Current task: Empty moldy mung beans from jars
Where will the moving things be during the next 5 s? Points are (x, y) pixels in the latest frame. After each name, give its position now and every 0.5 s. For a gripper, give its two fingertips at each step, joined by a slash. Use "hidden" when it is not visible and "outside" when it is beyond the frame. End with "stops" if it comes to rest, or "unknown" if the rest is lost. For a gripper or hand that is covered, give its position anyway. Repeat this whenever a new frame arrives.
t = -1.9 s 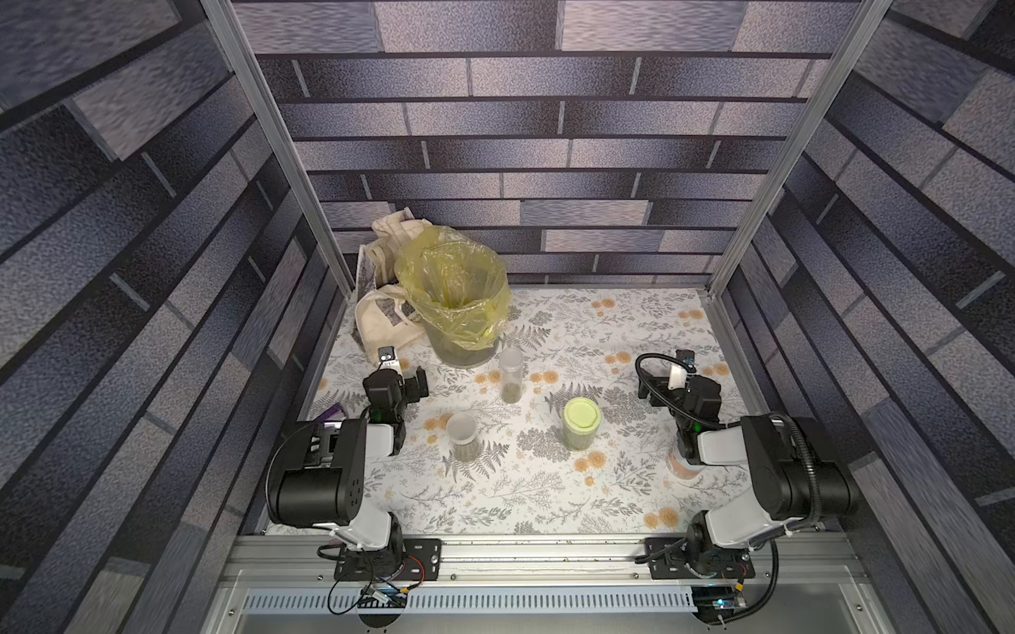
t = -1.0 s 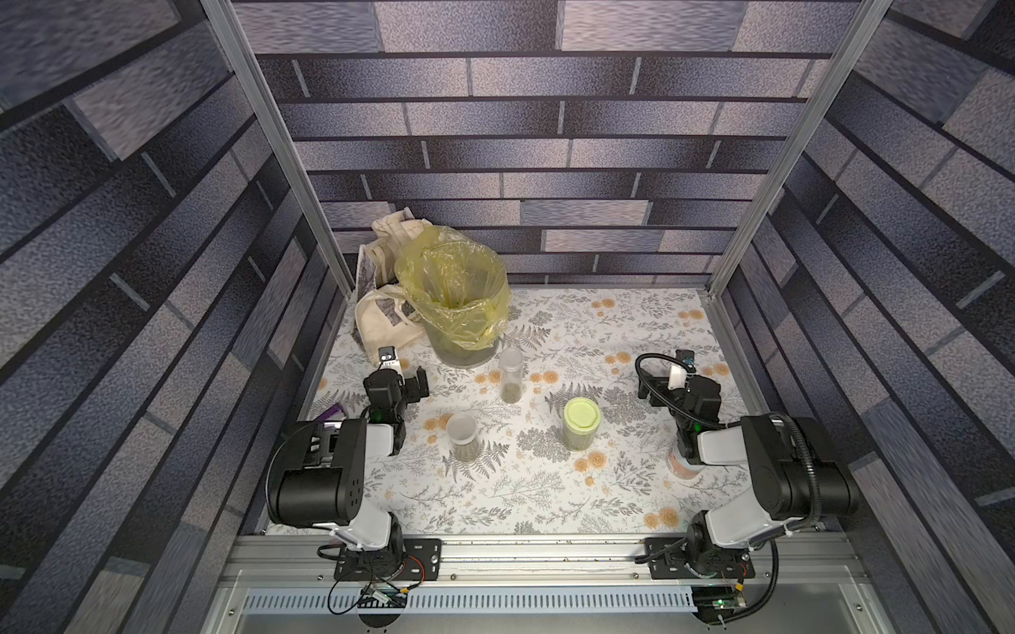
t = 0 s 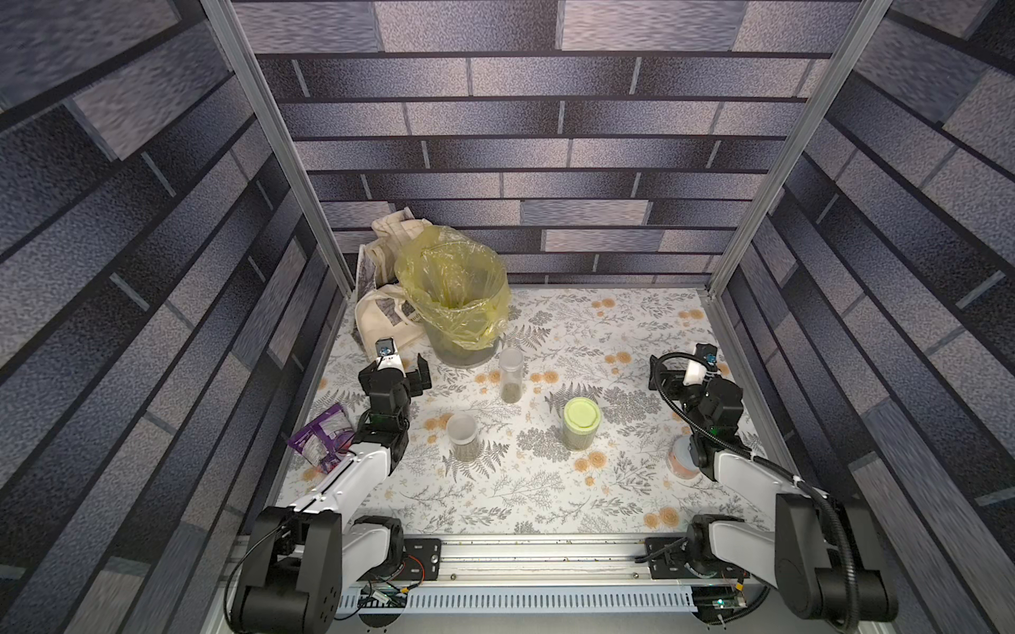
left gripper: (366, 361)/(420, 353) (387, 355)/(443, 351) (432, 357)/(487, 365) (469, 365)/(520, 386) (475, 368)/(526, 390) (473, 365)/(527, 386) (479, 365)/(531, 385) stops
right gripper: (652, 358)/(703, 357) (632, 364)/(679, 353) (603, 387)/(638, 366) (580, 422)/(610, 388) (575, 426)/(603, 393) (570, 426)/(599, 394) (564, 424)/(591, 395) (560, 420)/(587, 393) (557, 425)/(586, 399) stops

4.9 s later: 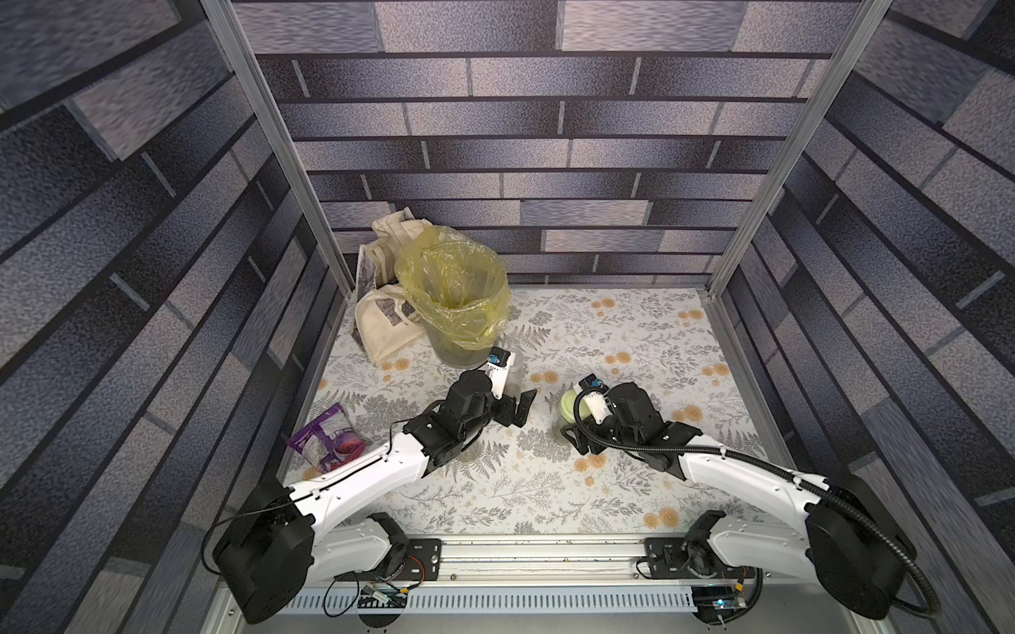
clear jar with mung beans: (573, 418) (571, 412) (570, 405) (569, 386) (569, 374) (568, 370) (567, 367) stops
light green jar lid: (576, 404) (575, 396) (574, 388) (575, 366) (577, 353) (577, 347) (577, 343) (576, 341) stops
left gripper: (487, 366)/(538, 388) (487, 369)/(537, 393) (487, 372)/(536, 397) (486, 369)/(537, 394) (495, 370)/(545, 398) (512, 375)/(557, 406) (525, 375)/(567, 407) (533, 369)/(574, 398) (541, 363)/(580, 390) stops
right gripper: (560, 430)/(587, 407) (559, 422)/(586, 401) (558, 414)/(585, 394) (560, 393)/(586, 377) (560, 382)/(588, 366) (560, 377)/(588, 362) (560, 373)/(588, 360) (559, 371)/(587, 359) stops

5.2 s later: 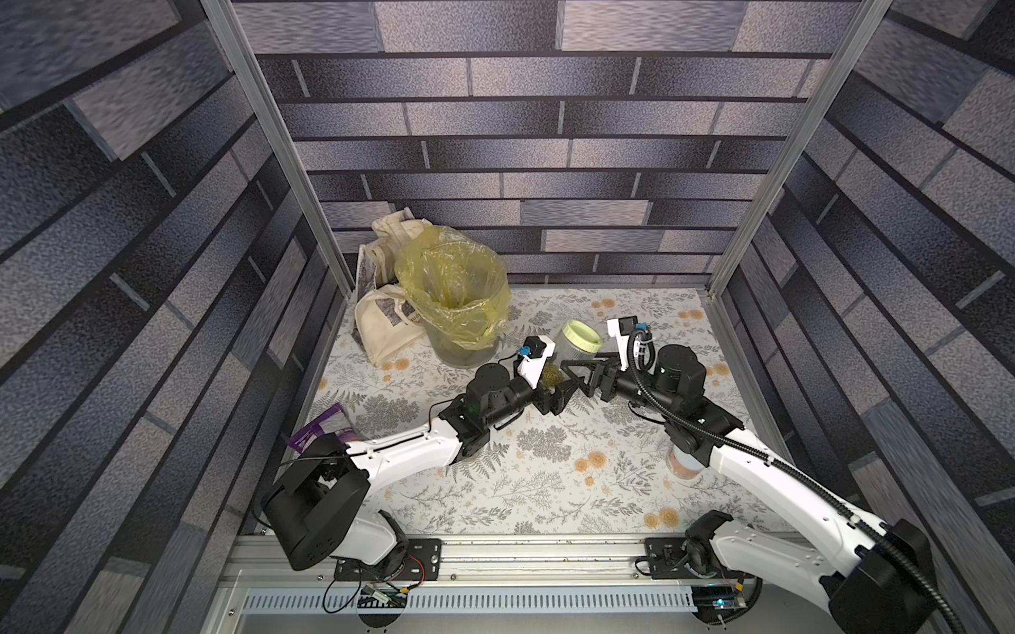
light green jar lid: (582, 334) (580, 336) (580, 338) (577, 338) (561, 333) (565, 342) (569, 346) stops

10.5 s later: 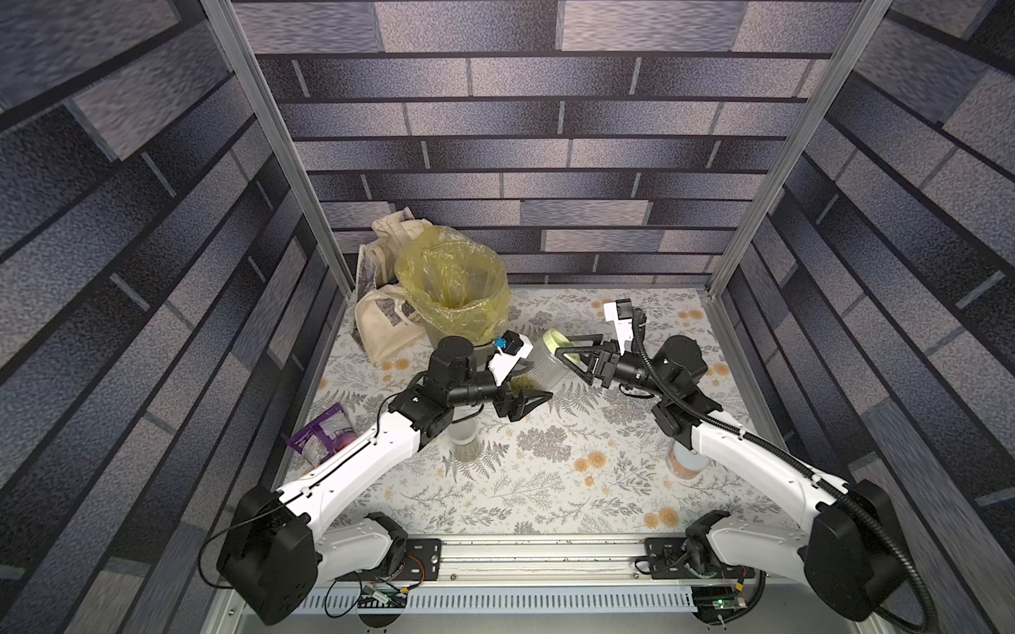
left gripper: (528, 358)/(552, 395) (528, 361)/(550, 399) (528, 361)/(550, 399) (531, 360)/(555, 398) (533, 360)/(564, 391) (530, 350)/(565, 376) (531, 347)/(566, 374) (530, 348)/(565, 375) (528, 350)/(562, 377) (524, 351)/(557, 379) (521, 351)/(551, 381)
right gripper: (555, 352)/(568, 336) (553, 360)/(568, 339) (555, 360)/(569, 338) (558, 355)/(568, 334) (566, 341)/(581, 324) (568, 339)/(590, 328) (564, 336)/(588, 330) (559, 336)/(586, 332) (554, 338)/(582, 332) (550, 339)/(576, 331) (547, 340)/(573, 329)

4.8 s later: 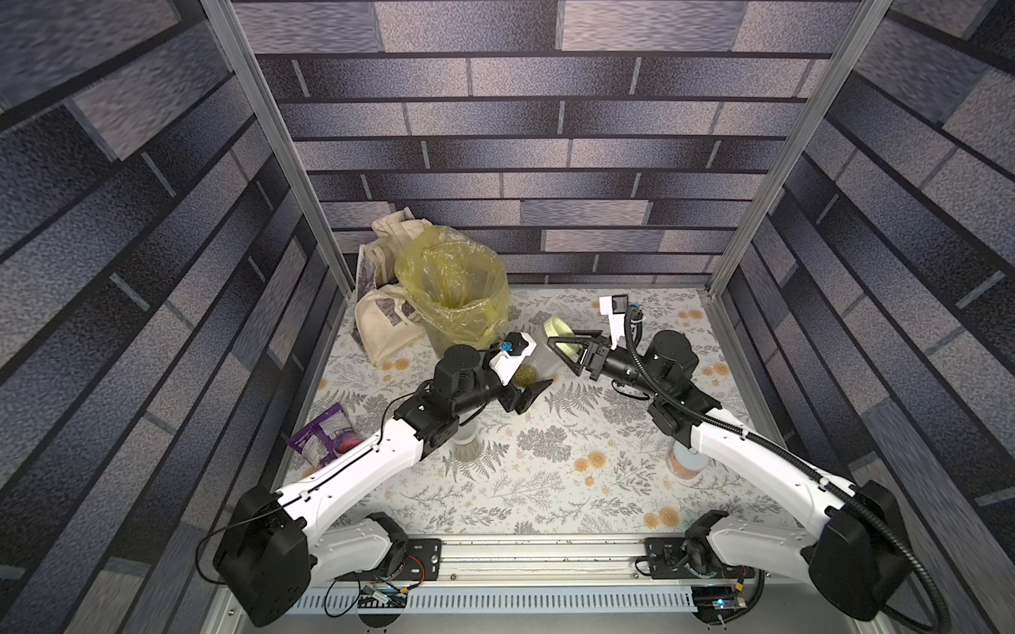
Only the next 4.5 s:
clear jar with mung beans: (541, 358) (534, 354) (533, 353) (532, 357) (533, 361) (537, 366) (544, 360) (554, 351) (565, 351) (574, 356)
light green jar lid: (561, 336) (565, 332) (594, 333) (607, 352) (611, 370) stops
left gripper: (522, 352)/(553, 380) (517, 348)/(547, 378) (515, 348)/(546, 380) (514, 352)/(545, 383) (514, 357)/(546, 388) (518, 360)/(549, 392) (525, 355)/(554, 386) (535, 345)/(564, 378) (547, 343)/(575, 377) (558, 348)/(585, 381)
right gripper: (547, 339)/(573, 330) (552, 336)/(577, 326) (578, 333)/(607, 329) (592, 352)/(620, 351) (596, 366)/(626, 367) (594, 359)/(625, 361) (595, 348)/(612, 355) (587, 348)/(597, 347) (578, 350)/(590, 342) (572, 349)/(587, 342)

